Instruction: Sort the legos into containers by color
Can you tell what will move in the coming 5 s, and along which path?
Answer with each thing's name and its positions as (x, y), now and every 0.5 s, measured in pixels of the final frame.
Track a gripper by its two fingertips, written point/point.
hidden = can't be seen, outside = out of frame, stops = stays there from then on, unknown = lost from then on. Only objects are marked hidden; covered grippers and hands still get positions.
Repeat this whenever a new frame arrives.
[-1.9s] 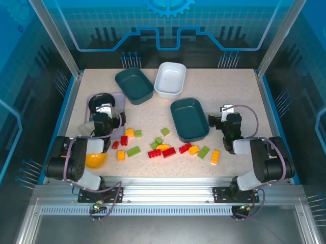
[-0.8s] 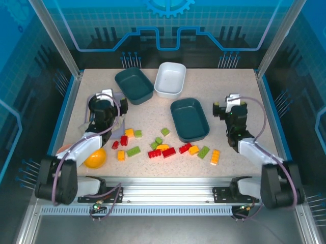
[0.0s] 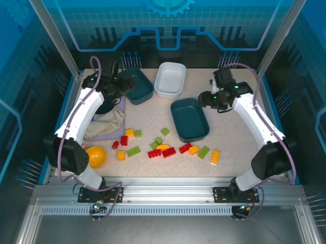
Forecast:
dark teal container: (134, 85) (134, 85) (134, 85) (134, 85) (136, 88) (138, 90) (140, 93) (140, 95) (141, 95) (142, 94) (144, 96)
white container: (170, 80) (170, 80) (170, 80) (170, 81) (170, 82) (170, 84) (170, 86) (170, 86) (170, 86) (171, 91) (173, 97)
dark teal container: (190, 120) (190, 120) (190, 120) (190, 120) (194, 119) (199, 117) (204, 116) (213, 114) (213, 112) (216, 110) (217, 110)
robot's left gripper: (119, 96)/(132, 86) (136, 87)/(146, 81) (149, 88)/(160, 85) (149, 90)/(155, 89) (155, 95)/(159, 95) (155, 99)/(160, 99) (156, 100)/(160, 99) (154, 103)/(161, 103) (148, 86)/(159, 84) (153, 95)/(155, 95) (161, 105)/(162, 105)
robot's right gripper: (201, 103)/(213, 105) (183, 115)/(194, 116) (184, 108)/(195, 111) (187, 105)/(198, 109) (201, 109)/(212, 112) (203, 119)/(208, 120) (217, 118)/(218, 118) (228, 116)/(229, 116) (228, 114)/(228, 114) (228, 110)/(229, 110) (231, 115)/(232, 115)

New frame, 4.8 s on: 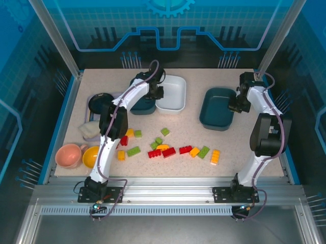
dark teal container: (143, 94) (146, 99) (149, 105) (142, 105) stops
white container: (171, 94) (175, 100) (179, 107) (174, 107) stops
dark teal container: (218, 109) (215, 111) (212, 114) stops
long yellow lego brick: (215, 157) (215, 157) (215, 157) (215, 157) (215, 157) (215, 157) (214, 145) (212, 118) (208, 117) stops
robot's left gripper: (156, 98)/(157, 98) (164, 110)/(165, 110) (158, 110)/(168, 109) (146, 102)/(158, 98) (157, 114)/(171, 110) (168, 139)/(182, 140) (171, 139)/(185, 140) (172, 118)/(186, 116) (158, 119)/(173, 115) (109, 145)/(123, 140) (111, 146)/(121, 145)
robot's right gripper: (232, 111)/(233, 111) (228, 118)/(229, 118) (224, 114)/(227, 115) (221, 107)/(229, 109) (215, 141)/(227, 146) (211, 151)/(220, 155) (213, 156)/(217, 158) (212, 118)/(215, 119) (203, 115)/(213, 118) (177, 119)/(188, 119) (165, 136)/(174, 136)

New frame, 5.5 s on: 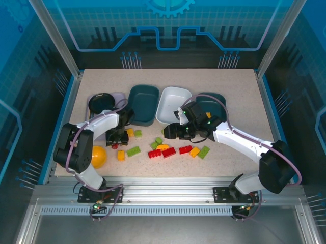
small red lego brick: (115, 145) (116, 146) (118, 146) (118, 146) (119, 143) (119, 134) (120, 126) (136, 107) (144, 108) (144, 108) hidden
small red lego brick: (124, 140) (127, 137) (127, 137) (127, 136) stops
robot's left gripper: (111, 146)/(121, 145) (115, 142)/(120, 142) (111, 144)/(123, 143) (112, 144)/(121, 134) (114, 151)/(120, 141) (116, 151)/(119, 146) (114, 138)/(117, 133) (136, 103)/(140, 100) (139, 110)/(148, 105) (150, 108)/(166, 102) (148, 133)/(163, 130)
robot's right gripper: (165, 135)/(174, 135) (165, 135)/(174, 135) (165, 135)/(174, 136) (165, 135)/(174, 136) (161, 134)/(170, 135) (159, 134)/(167, 134) (161, 128)/(170, 128) (169, 119)/(180, 120) (186, 119)/(199, 123) (206, 148)/(218, 155) (203, 146)/(212, 154)

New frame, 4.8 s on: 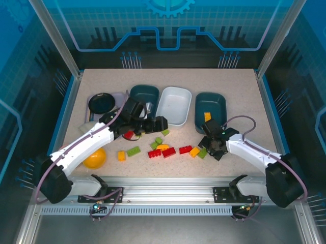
small red lego brick: (129, 134) (129, 134) (129, 134) (129, 134) (129, 134) (129, 134) (129, 134) (128, 135) (129, 135) (130, 133) (131, 120)
long green lego brick: (203, 152) (204, 152) (205, 151) (189, 131) (172, 112) hidden (172, 113) stops
robot's left gripper: (150, 129)/(166, 126) (149, 133)/(164, 130) (150, 134)/(165, 131) (142, 115)/(157, 108) (130, 125)/(146, 117) (121, 136)/(137, 128) (122, 139)/(136, 137) (122, 133)/(134, 134) (126, 133)/(133, 134) (127, 135)/(132, 135) (123, 126)/(129, 125)
robot's right gripper: (204, 146)/(214, 154) (202, 147)/(210, 153) (205, 148)/(209, 152) (182, 113)/(187, 114) (169, 109)/(177, 110) (167, 101)/(178, 101) (163, 147)/(174, 140) (163, 145)/(174, 139) (163, 145)/(175, 139) (163, 144)/(175, 138) (172, 133)/(184, 129)

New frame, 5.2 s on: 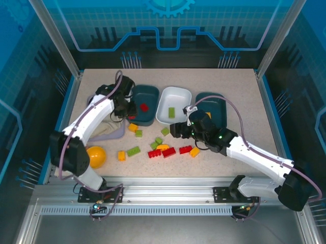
small yellow lego brick: (195, 152) (195, 152) (195, 152) (196, 149) (198, 144) (199, 138) (204, 132) (211, 126) stops
robot's left gripper: (128, 116)/(134, 115) (134, 118)/(140, 117) (137, 107)/(151, 104) (143, 133)/(156, 129) (142, 133)/(155, 128) (143, 132)/(155, 128) (151, 119)/(163, 115) (155, 121)/(167, 117) (144, 126)/(157, 122) (129, 143)/(141, 137) (131, 140)/(143, 137)
robot's right gripper: (173, 126)/(186, 123) (174, 125)/(188, 123) (191, 138)/(206, 141) (197, 140)/(207, 150) (193, 146)/(200, 154) (196, 149)/(200, 153) (209, 116)/(214, 118) (212, 123)/(217, 124) (206, 114)/(217, 116) (172, 130)/(184, 126) (169, 132)/(182, 129)

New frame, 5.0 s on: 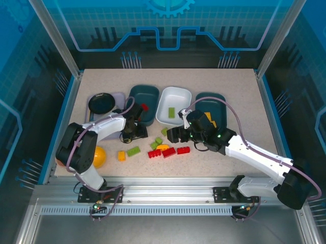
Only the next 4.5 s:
robot's left gripper: (131, 140)/(143, 137) (136, 135)/(143, 134) (140, 136)/(146, 136) (166, 113)/(171, 112) (176, 114)/(182, 114) (172, 109)/(184, 107) (133, 118)/(145, 111) (96, 146)/(109, 136) (93, 152)/(106, 143) (93, 155)/(107, 147)
robot's right gripper: (169, 132)/(182, 129) (170, 132)/(183, 129) (178, 125)/(191, 124) (196, 106)/(208, 111) (201, 112)/(212, 117) (199, 116)/(211, 120) (174, 126)/(188, 122) (129, 144)/(142, 136) (125, 128)/(142, 130) (127, 129)/(142, 131)

